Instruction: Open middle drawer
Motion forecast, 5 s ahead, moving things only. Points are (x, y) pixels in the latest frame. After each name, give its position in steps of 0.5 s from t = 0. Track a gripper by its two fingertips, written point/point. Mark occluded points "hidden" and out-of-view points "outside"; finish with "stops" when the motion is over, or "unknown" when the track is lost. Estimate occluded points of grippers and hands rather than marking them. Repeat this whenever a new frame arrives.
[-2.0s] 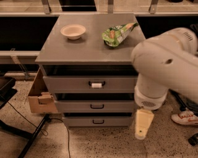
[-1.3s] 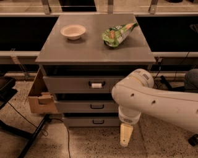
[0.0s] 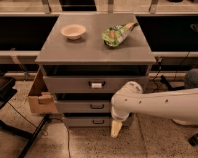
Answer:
gray drawer with black handle: (97, 103) (97, 103) (97, 103) (97, 103) (97, 104) (97, 105) (97, 108) stops
robot gripper: (114, 136)/(114, 132) (113, 132)/(113, 127) (112, 127)/(112, 123) (112, 124)/(112, 120) (112, 122)/(113, 118) (113, 118)/(114, 113) (114, 117)/(114, 113) (114, 118)/(115, 114) (114, 118)/(114, 113) (113, 122)/(113, 117) (113, 125)/(113, 121)

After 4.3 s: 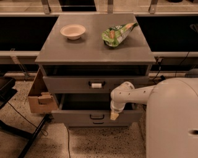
gray drawer with black handle: (97, 109) (97, 108) (97, 109) (97, 110) (97, 112) (97, 115) (97, 116) (97, 116) stops
robot gripper: (113, 120)/(113, 116) (113, 124)/(113, 120) (113, 128)/(114, 123) (113, 131)/(114, 126) (114, 132)/(115, 127) (115, 131)/(116, 125) (115, 129)/(116, 124) (118, 131)/(118, 126) (119, 135)/(120, 130) (119, 134)/(119, 129) (118, 131)/(118, 126)

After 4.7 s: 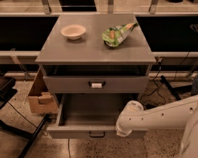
gray drawer with black handle: (97, 118) (97, 118) (97, 118) (97, 118) (97, 118) (97, 118) (97, 118) (97, 119) (97, 122) (97, 124) (97, 126)
robot gripper: (118, 134)/(119, 129) (117, 129)/(117, 124) (118, 136)/(118, 131) (120, 145)/(119, 139) (120, 146)/(119, 140) (121, 149)/(121, 143) (122, 151)/(122, 145) (123, 149)/(123, 143) (126, 145)/(125, 139) (129, 150)/(128, 145) (133, 155)/(131, 151)

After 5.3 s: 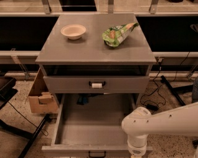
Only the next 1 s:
robot gripper: (135, 157)/(134, 154) (133, 157)/(131, 154) (127, 157)/(127, 151)

